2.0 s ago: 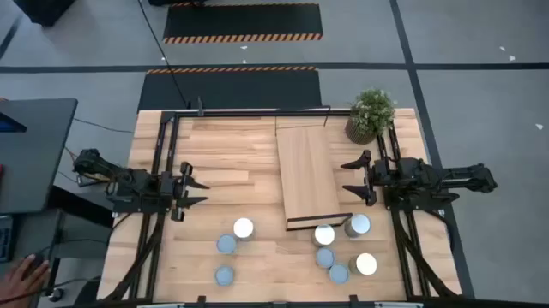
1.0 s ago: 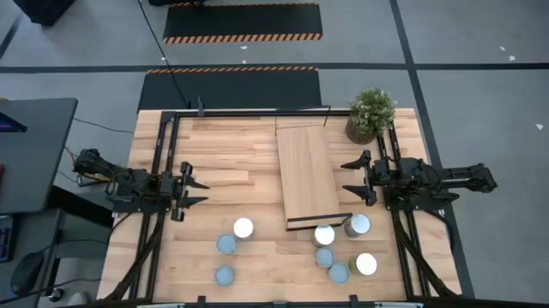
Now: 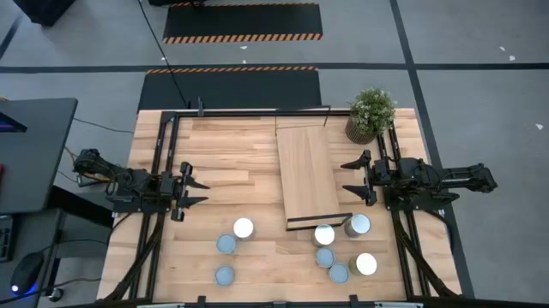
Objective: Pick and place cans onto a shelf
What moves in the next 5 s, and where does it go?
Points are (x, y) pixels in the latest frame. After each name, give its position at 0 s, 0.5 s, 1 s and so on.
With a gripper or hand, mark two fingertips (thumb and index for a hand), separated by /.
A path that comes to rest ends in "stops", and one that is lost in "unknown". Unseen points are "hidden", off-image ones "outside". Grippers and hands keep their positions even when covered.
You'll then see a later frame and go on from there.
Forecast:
robot's left gripper: (210, 189)/(208, 198) (205, 185)/(202, 194) (199, 183)/(194, 192) (199, 183)/(194, 191) (198, 183)/(196, 193) (192, 178)/(191, 189) (188, 174)/(188, 185) stops
robot's right gripper: (342, 186)/(340, 166) (366, 167)/(358, 149) (365, 161)/(359, 144) (346, 164)/(346, 148) (341, 164)/(348, 149) (367, 191)/(378, 177) (376, 234)/(384, 217) (371, 237)/(381, 218) (367, 238)/(378, 219) (362, 239)/(372, 220) (357, 237)/(366, 217)

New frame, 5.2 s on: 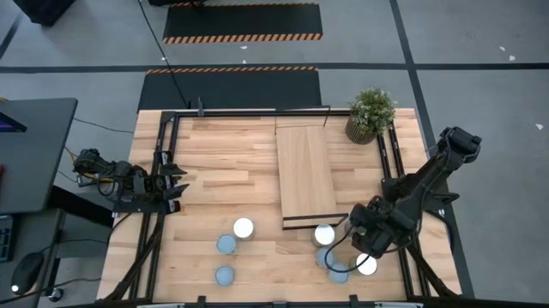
silver-topped can with grey label: (357, 226) (357, 226) (359, 227) (361, 218) (349, 189) (322, 160) (315, 147) (314, 143) (314, 140) hidden hidden
robot's left gripper: (187, 174)/(188, 184) (187, 174)/(188, 184) (187, 174)/(188, 184) (188, 174)/(187, 185) (197, 180)/(194, 189) (197, 180)/(194, 189) (197, 180)/(194, 189) (197, 180)/(194, 189) (197, 180)/(194, 189) (195, 178)/(192, 188) (192, 176)/(189, 186)
robot's right gripper: (354, 234)/(363, 214) (355, 233)/(365, 214) (357, 232)/(366, 216) (365, 222)/(372, 205) (351, 187)/(354, 168) (322, 165)/(322, 148) (312, 150)/(312, 135) (317, 149)/(317, 129) (318, 148)/(320, 126) (311, 147)/(314, 125) (308, 141)/(313, 120)

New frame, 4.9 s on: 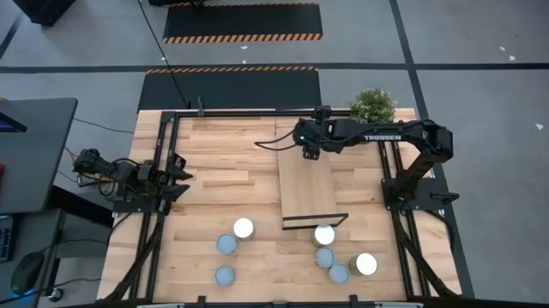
robot's right gripper: (308, 139)/(313, 118) (312, 148)/(316, 126) (312, 138)/(318, 118) (306, 171)/(312, 147) (321, 237)/(321, 209) (349, 256)/(358, 232) (358, 260)/(375, 242) (378, 278)/(385, 253) (381, 267)/(373, 242) (375, 267)/(360, 247) (370, 273)/(356, 254)

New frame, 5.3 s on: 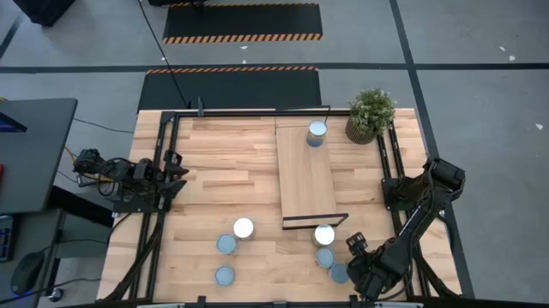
robot's left gripper: (189, 171)/(186, 181) (187, 170)/(184, 180) (180, 166)/(180, 177) stops
robot's right gripper: (368, 271)/(356, 254) (368, 262)/(361, 242) (372, 226)/(373, 206) (361, 193)/(363, 174) (329, 171)/(328, 153) (294, 157)/(292, 140) (291, 152)/(290, 136) (292, 150)/(292, 132) (289, 145)/(288, 126) (281, 145)/(280, 126) (276, 143)/(275, 124)

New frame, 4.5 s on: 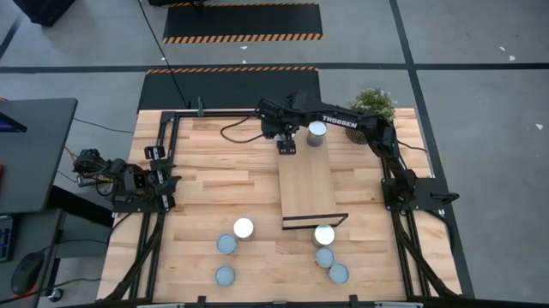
human hand: outside outside outside outside outside outside outside (293, 306)/(331, 296) (288, 300)/(333, 288) (287, 294)/(334, 281) (292, 293)/(330, 290)
robot's right gripper: (281, 145)/(280, 126) (276, 143)/(275, 124) (280, 142)/(285, 124) (283, 140)/(292, 125) (279, 134)/(286, 117) (288, 136)/(283, 117) (294, 144)/(283, 127) (292, 151)/(275, 140) (295, 141)/(278, 130) stops

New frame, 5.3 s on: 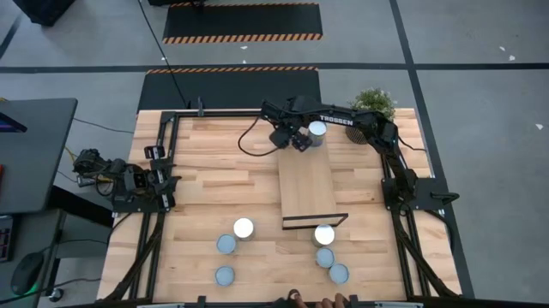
human hand: (296, 294)/(326, 299) (306, 299)/(329, 306) (307, 300)/(329, 306) (307, 300)/(329, 306) (307, 300)/(329, 306) (307, 300)/(329, 306) (307, 300)/(329, 306) (308, 299)/(329, 306) (308, 299)/(329, 306) (309, 299)/(331, 306) (312, 299)/(333, 306)

